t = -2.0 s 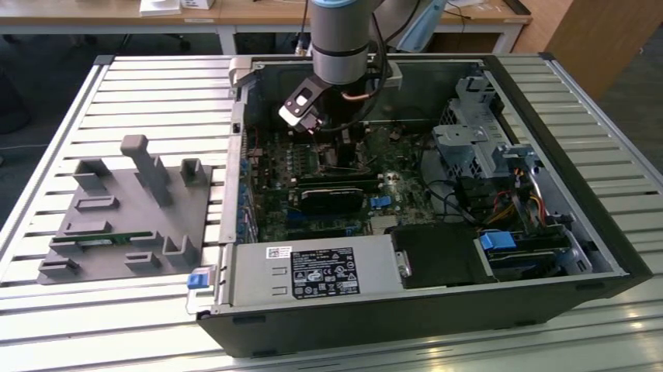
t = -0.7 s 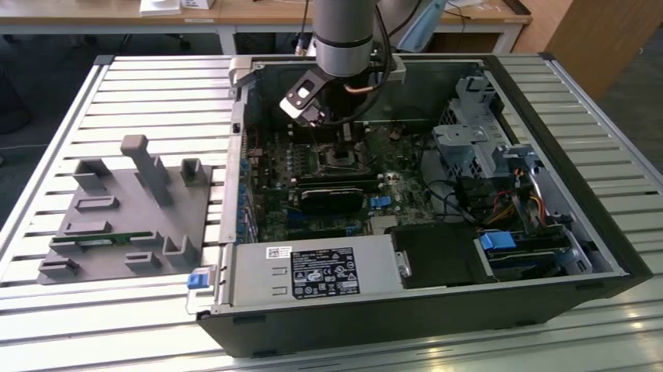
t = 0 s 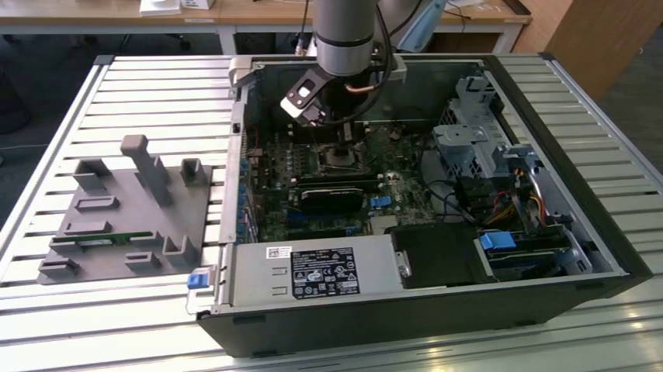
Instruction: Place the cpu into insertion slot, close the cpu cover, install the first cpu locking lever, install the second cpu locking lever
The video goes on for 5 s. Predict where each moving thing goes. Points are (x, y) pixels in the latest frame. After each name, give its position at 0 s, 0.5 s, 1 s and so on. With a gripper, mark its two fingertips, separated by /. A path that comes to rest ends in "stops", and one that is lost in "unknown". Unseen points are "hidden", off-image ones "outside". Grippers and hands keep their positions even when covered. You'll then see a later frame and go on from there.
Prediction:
gripper: (341, 159)/(341, 159) (341, 158)/(341, 158) (341, 157)/(341, 157) (341, 156)/(341, 156) (341, 155)/(341, 155) (342, 154)/(341, 154) (342, 153)/(342, 153) (342, 150)/(342, 150) (342, 145)/(342, 145) stops

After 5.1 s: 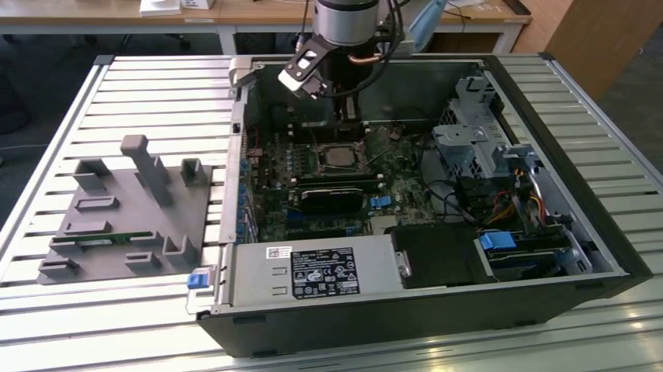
gripper: (343, 143)/(343, 143) (344, 143)/(344, 143) (347, 143)/(347, 143) (348, 140)/(348, 140) (348, 135)/(348, 134) (353, 134)/(353, 134) (360, 134)/(360, 133) (362, 136)/(362, 135) (366, 137)/(366, 137) (371, 137)/(371, 137) (375, 137)/(375, 137)

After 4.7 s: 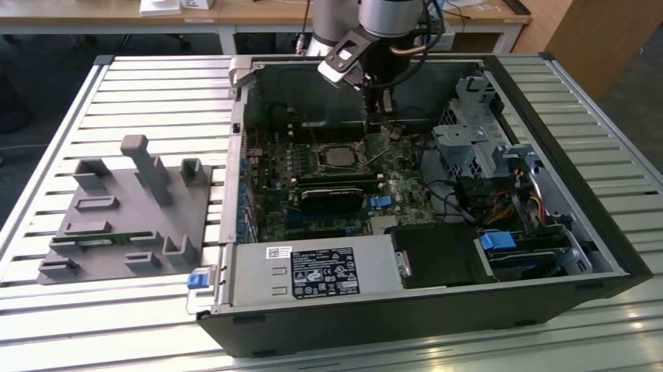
gripper: (372, 137)/(372, 137) (377, 138)/(377, 137) (380, 138)/(379, 138) (384, 138)/(384, 138) (387, 138)/(387, 137) (390, 137)/(390, 137) (392, 137)/(392, 137) stops

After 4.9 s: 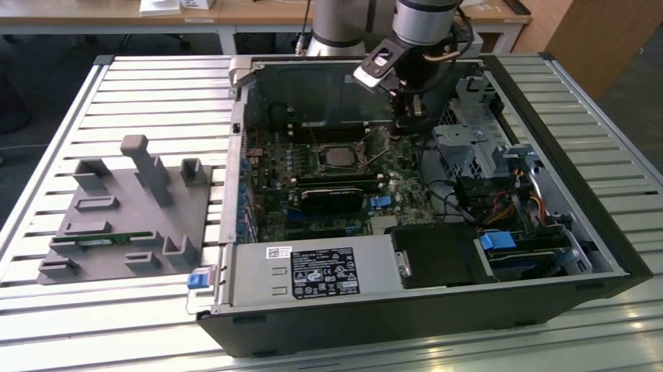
metal cpu locking lever: (376, 157) (376, 157) (374, 156) (373, 155) (372, 154) (371, 154) (371, 153) (369, 153) (368, 152) (365, 151) (363, 150)
gripper: (396, 139)/(396, 139) (394, 140)/(394, 140) (391, 140)/(391, 140) (390, 140)/(390, 140) (389, 140)/(389, 140) (387, 140)/(387, 140) (385, 140)/(385, 140) (384, 140)/(383, 140) (381, 141)/(380, 140) (376, 141)/(376, 141) (370, 141)/(370, 141)

